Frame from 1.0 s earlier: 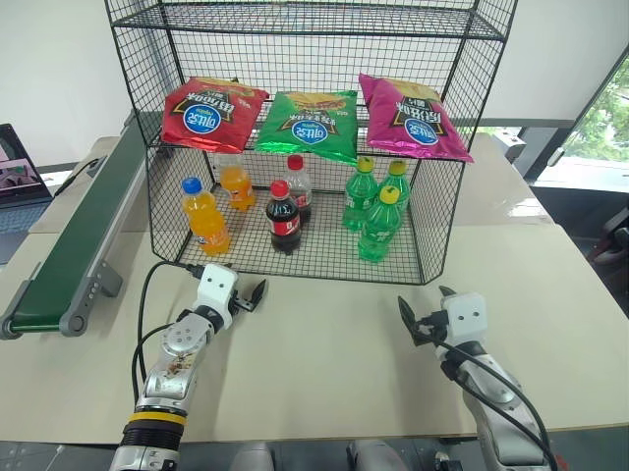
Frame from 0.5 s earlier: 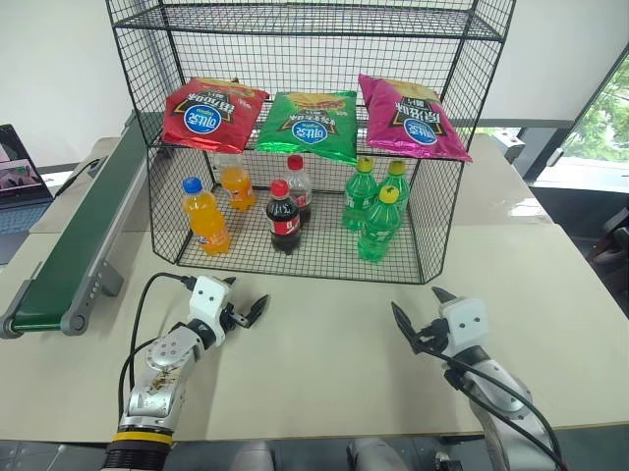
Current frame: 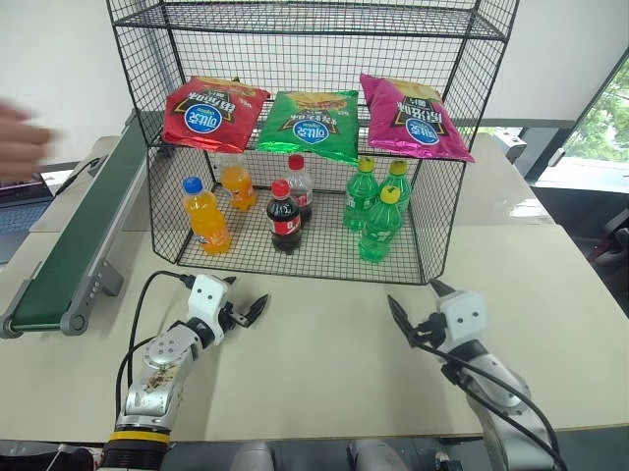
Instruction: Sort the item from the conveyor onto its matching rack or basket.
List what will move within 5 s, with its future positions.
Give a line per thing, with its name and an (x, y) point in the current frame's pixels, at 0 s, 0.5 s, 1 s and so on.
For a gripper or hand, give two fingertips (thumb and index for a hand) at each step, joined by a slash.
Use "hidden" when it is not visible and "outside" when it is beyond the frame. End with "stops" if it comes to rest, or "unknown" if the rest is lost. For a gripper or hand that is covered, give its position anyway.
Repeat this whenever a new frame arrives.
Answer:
red chip bag: (213, 114) (206, 108) (111, 75) (137, 120) (122, 144) (107, 168) (89, 196) (65, 235) (43, 270) (31, 289) (27, 290)
left gripper: (237, 277)/(268, 293) (237, 273)/(269, 289) (234, 271)/(266, 288) (227, 271)/(258, 288) (137, 268)/(157, 282) (47, 265)/(56, 276) (25, 295)/(40, 330) (16, 300)/(36, 334) (12, 307)/(31, 339) outside outside
right gripper: (387, 295)/(429, 280) (386, 293)/(428, 279) (385, 297)/(427, 283) (382, 296)/(424, 281) (349, 289)/(381, 258) (316, 283)/(338, 235) (300, 279)/(318, 225) (296, 286)/(308, 225) (294, 298)/(300, 229) (293, 296)/(298, 228) (292, 292)/(298, 226)
human hand: (31, 115)/(56, 134) (196, 107)/(214, 129) (109, 72)/(110, 83) (133, 127)/(140, 136) outside outside outside outside outside outside outside

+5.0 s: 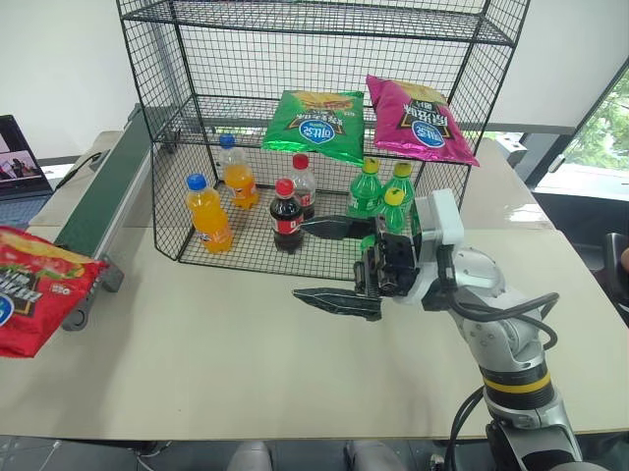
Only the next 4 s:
red chip bag: (27, 290) (86, 212) (145, 133) (192, 96) (202, 122) (202, 95) (215, 101) stops
left gripper: outside outside outside (156, 110)/(159, 116) (171, 130)/(174, 135) (186, 93)/(189, 100) (193, 86)/(198, 104) (173, 84)/(197, 128) (180, 138)/(180, 184)
right gripper: (292, 292)/(298, 226) (299, 246)/(321, 183) (306, 199)/(344, 140) (310, 170)/(359, 115) (313, 174)/(361, 120) (313, 175)/(363, 121) (314, 174)/(365, 119) (313, 168)/(365, 113) (330, 237)/(370, 189)

